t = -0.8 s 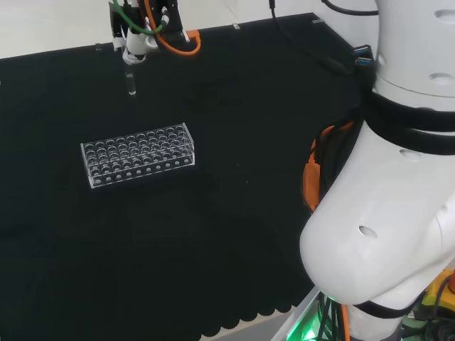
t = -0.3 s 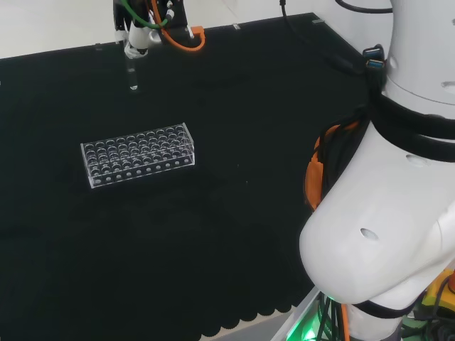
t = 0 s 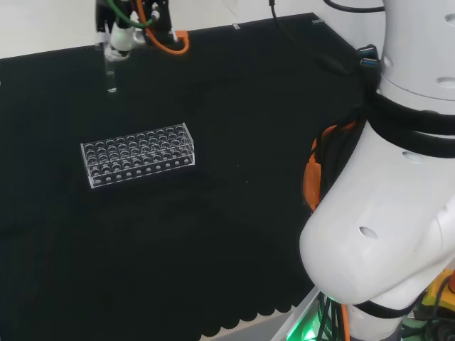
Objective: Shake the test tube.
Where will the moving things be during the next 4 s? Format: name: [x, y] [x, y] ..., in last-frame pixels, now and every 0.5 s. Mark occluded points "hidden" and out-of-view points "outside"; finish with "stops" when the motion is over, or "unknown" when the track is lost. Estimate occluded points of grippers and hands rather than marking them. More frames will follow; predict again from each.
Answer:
clear glass test tube: [109, 67] [59, 77] [142, 80] [154, 73] [116, 73] [106, 81] [118, 82] [117, 77] [116, 73]
robot's hand: [117, 48] [68, 55] [144, 62] [178, 51] [120, 53] [97, 62] [155, 63] [149, 60] [121, 53]

